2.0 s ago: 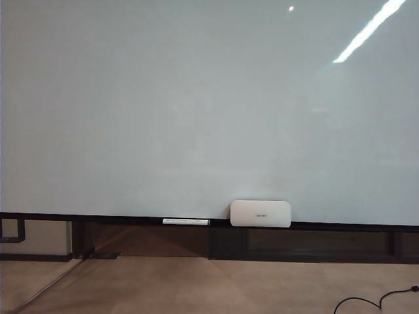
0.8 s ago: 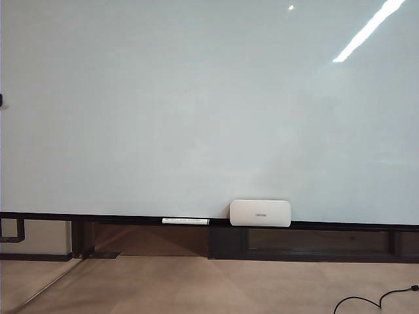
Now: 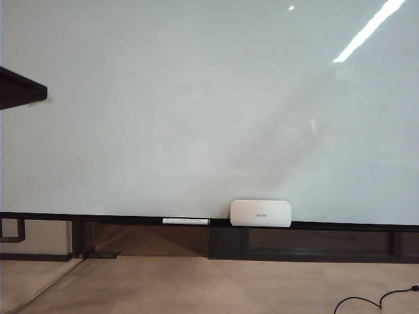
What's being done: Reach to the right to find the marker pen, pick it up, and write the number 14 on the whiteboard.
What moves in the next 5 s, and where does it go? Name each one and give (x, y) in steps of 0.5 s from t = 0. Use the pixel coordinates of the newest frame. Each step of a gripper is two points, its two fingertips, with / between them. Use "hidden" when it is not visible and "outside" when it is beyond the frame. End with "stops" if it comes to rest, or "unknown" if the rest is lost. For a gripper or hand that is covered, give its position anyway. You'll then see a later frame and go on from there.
robot's left gripper: (38, 96)/(38, 96) (40, 51)/(40, 51) (40, 54)/(40, 54) (39, 73)/(39, 73) (36, 86)/(36, 86) (28, 104)/(28, 104) (24, 109)/(24, 109) (22, 115)/(22, 115) (21, 115)/(21, 115) (21, 119)/(21, 119) (21, 119)/(21, 119)

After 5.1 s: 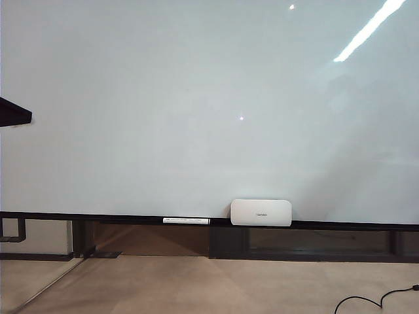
robot's left gripper: (21, 119)/(21, 119) (21, 119)/(21, 119) (21, 119)/(21, 119) (21, 119)/(21, 119) (21, 119)/(21, 119) (21, 119)/(21, 119) (31, 114)/(31, 114) (34, 85)/(34, 85) (27, 32)/(27, 32) (0, 2)/(0, 2) outside

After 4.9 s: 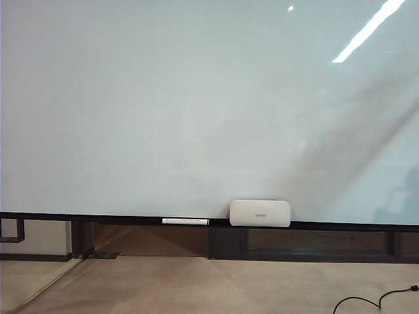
black dry-erase marker: hidden (378, 29) (301, 18) (263, 8) (236, 2) (228, 2) (222, 2) (208, 1) (211, 1) hidden hidden
robot's right gripper: outside (387, 21)/(393, 23) (303, 20)/(308, 22) outside outside outside outside outside outside stops

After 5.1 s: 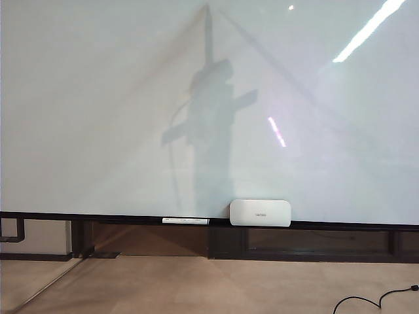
black dry-erase marker: hidden (217, 3) (221, 8) (218, 34) (219, 55) (220, 71) (221, 7) hidden hidden (240, 11) (241, 17)
robot's right gripper: outside outside (227, 6)/(232, 7) (224, 42)/(229, 43) (224, 66)/(230, 67) (225, 84)/(230, 84) (229, 9)/(235, 9) (236, 1)/(241, 1) (247, 9)/(253, 9) (245, 21)/(251, 21) (246, 23)/(252, 23)

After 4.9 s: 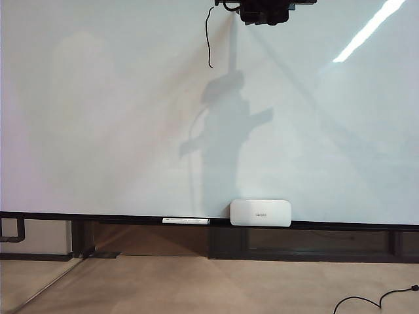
black dry-erase marker: (241, 12) (239, 30) (238, 41) hidden hidden hidden hidden hidden hidden (259, 22) hidden
robot's right gripper: (246, 21)/(252, 21) (245, 40)/(250, 40) (243, 53)/(249, 53) (253, 59)/(258, 58) (270, 54)/(276, 53) outside (267, 9)/(273, 9) (270, 12)/(276, 12) (270, 18)/(276, 18) (268, 29)/(274, 29) (264, 62)/(270, 62)

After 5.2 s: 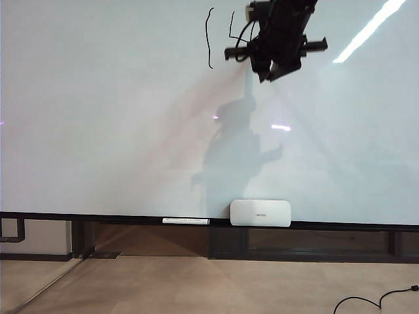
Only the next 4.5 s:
black dry-erase marker: hidden hidden hidden hidden hidden hidden hidden hidden (414, 20) (413, 50)
robot's right gripper: (263, 79)/(269, 79) (265, 82)/(271, 81) outside outside outside outside outside outside outside outside

